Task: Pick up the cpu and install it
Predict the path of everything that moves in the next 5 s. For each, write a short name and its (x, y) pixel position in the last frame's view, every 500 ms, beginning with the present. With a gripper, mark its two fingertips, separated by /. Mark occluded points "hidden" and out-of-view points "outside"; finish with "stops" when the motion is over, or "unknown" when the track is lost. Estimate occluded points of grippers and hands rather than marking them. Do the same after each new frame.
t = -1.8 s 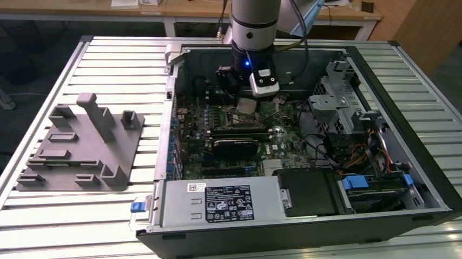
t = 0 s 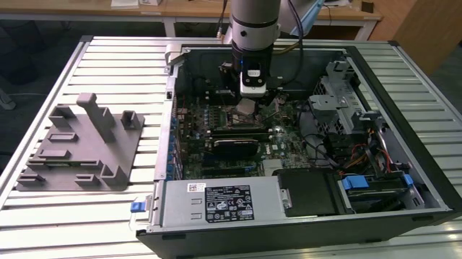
gripper: (255, 112)/(239, 104) (255, 112)/(240, 104) (255, 113)/(240, 104) (254, 114)/(241, 104) (254, 114)/(241, 104) (253, 115)/(242, 104) (252, 116)/(243, 104) (252, 116)/(243, 104) stops

